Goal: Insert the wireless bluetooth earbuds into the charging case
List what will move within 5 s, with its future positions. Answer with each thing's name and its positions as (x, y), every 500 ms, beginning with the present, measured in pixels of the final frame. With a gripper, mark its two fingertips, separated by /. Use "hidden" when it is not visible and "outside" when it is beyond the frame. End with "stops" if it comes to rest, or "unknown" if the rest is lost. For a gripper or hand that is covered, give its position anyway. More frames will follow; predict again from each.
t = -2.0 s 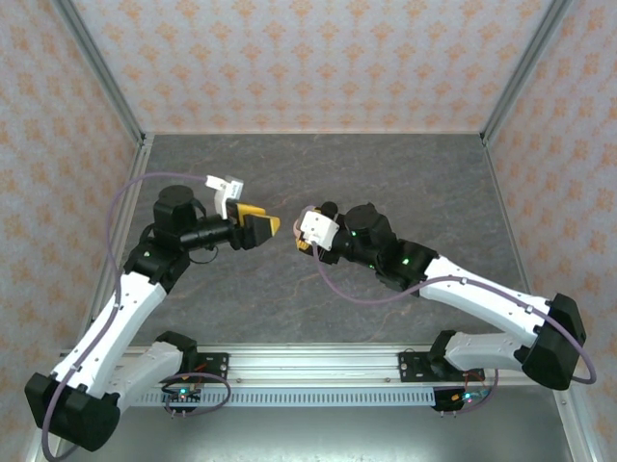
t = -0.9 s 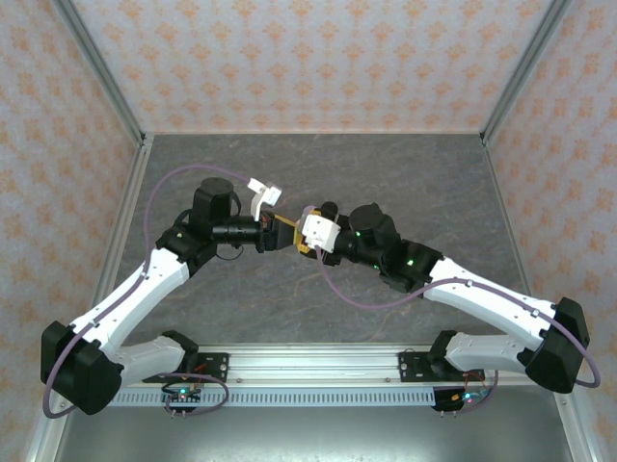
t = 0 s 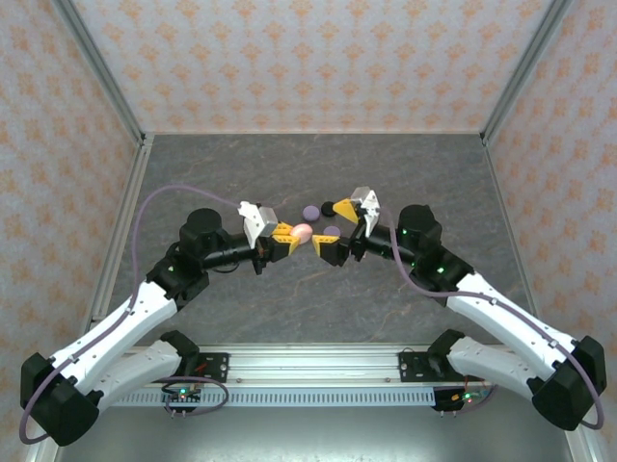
pink charging case: (302, 234) (301, 231) (299, 228) (298, 230) (296, 231) (294, 231) (293, 230) (292, 230) (293, 228) (295, 221) (295, 218)
pink earbud: (366, 252) (366, 252) (366, 252) (366, 252) (366, 252) (366, 252) (366, 252) (366, 253) hidden hidden (320, 218)
robot's left gripper: (296, 233)/(298, 237) (295, 230)/(297, 234) (296, 230)/(298, 235) (294, 233)/(296, 237) (289, 235)/(291, 240) (289, 235)/(291, 239) (288, 234)/(290, 239) (288, 235)/(290, 239) (288, 233)/(290, 237) (290, 225)/(292, 229) (290, 222)/(292, 226)
robot's right gripper: (315, 237)/(334, 208) (306, 232)/(325, 207) (303, 214)/(327, 192) (323, 199)/(349, 184) (358, 226)/(377, 229) (363, 244)/(376, 246) (362, 246)/(374, 247) (364, 250)/(372, 250) (365, 241)/(370, 242) (346, 204)/(350, 204) (317, 212)/(321, 210)

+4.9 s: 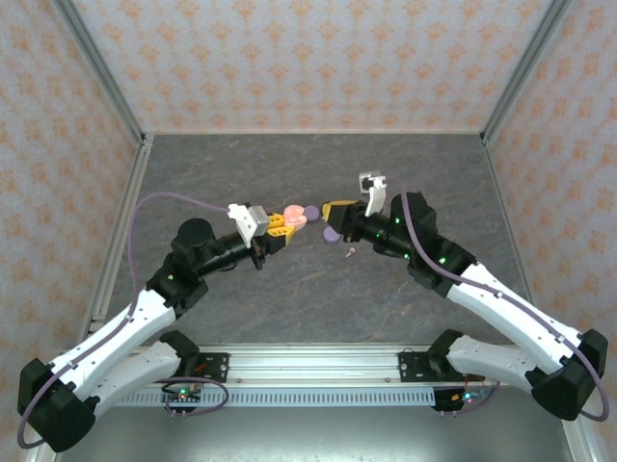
pink earbud: (324, 218) (306, 218) hidden hidden hidden hidden (299, 221) stops
robot's right gripper: (326, 206)/(330, 205) (309, 209)/(313, 208) (303, 209)/(307, 207) (300, 209)/(304, 207) (295, 213)/(300, 210) (304, 209)/(321, 203) (360, 216)/(377, 219) (355, 247)/(367, 249) (349, 245)/(360, 248) (346, 248)/(354, 249) (349, 251)/(357, 251)

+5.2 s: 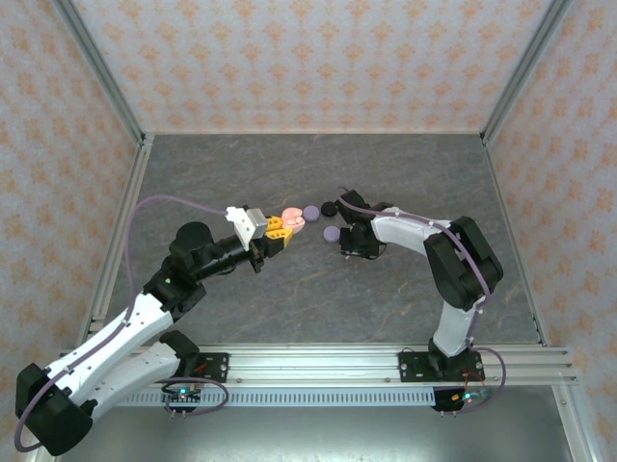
pink charging case: (293, 220) (293, 220) (293, 220) (298, 226) (303, 231) (309, 237) stops
pink earbud: (299, 222) (299, 222) (299, 222) (303, 227) (308, 231) (314, 237) (318, 241) hidden hidden hidden hidden
pink earbud: (349, 254) (351, 256) (352, 256) hidden hidden hidden (319, 233) (312, 236) stops
robot's left gripper: (288, 225)/(291, 229) (288, 225)/(291, 229) (288, 225)/(291, 229) (289, 225)/(291, 229) (297, 233)/(299, 236) (307, 243)/(308, 247) stops
robot's right gripper: (349, 251)/(357, 252) (352, 253)/(360, 254) (354, 254)/(360, 255) (355, 252)/(360, 252) (350, 230)/(355, 228) (334, 225)/(339, 221) (321, 228)/(325, 223) (315, 230)/(320, 226) stops

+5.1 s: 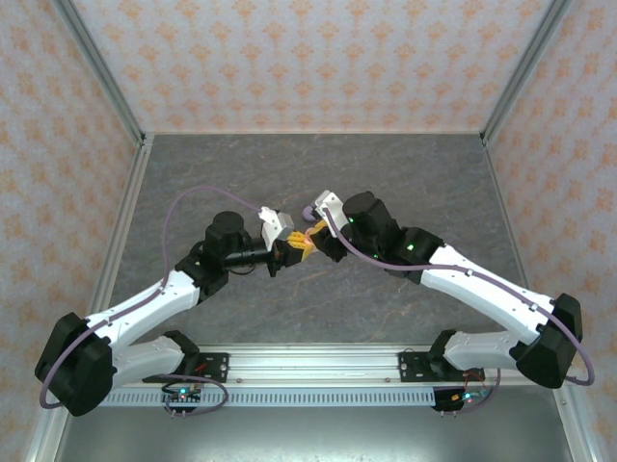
pink charging case: (311, 240) (311, 240) (311, 240) (312, 239) (310, 230) stops
robot's left gripper: (310, 242)/(311, 246) (310, 243)/(311, 246) (310, 242)/(311, 246) (311, 242)/(313, 245) (306, 234)/(308, 237) stops
robot's right gripper: (313, 232)/(317, 228) (312, 235)/(317, 229) (311, 236)/(317, 230) (308, 231)/(318, 220) (326, 214)/(347, 201) (316, 227)/(336, 215) (314, 226)/(335, 215) (314, 223)/(335, 212) (311, 225)/(327, 219) (302, 227)/(312, 222) (314, 222)/(324, 211)

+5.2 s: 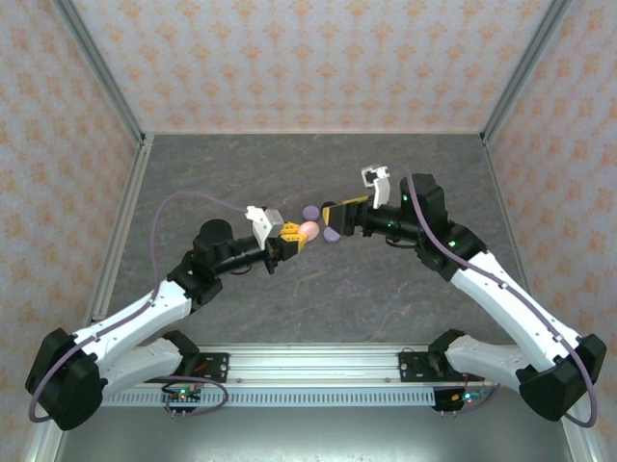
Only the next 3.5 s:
robot's left gripper: (303, 231)/(305, 235) (301, 235)/(303, 236) (308, 235)/(311, 235) (303, 236)/(315, 235) (268, 212)/(292, 212) (197, 214)/(234, 210) (187, 217)/(225, 215) (185, 217)/(220, 216)
robot's right gripper: (325, 211)/(343, 205) (371, 204)/(393, 220) (373, 204)/(394, 222) (375, 208)/(398, 225) (409, 197)/(443, 210) (432, 234)/(467, 247) (411, 226)/(445, 231) (424, 202)/(456, 211)

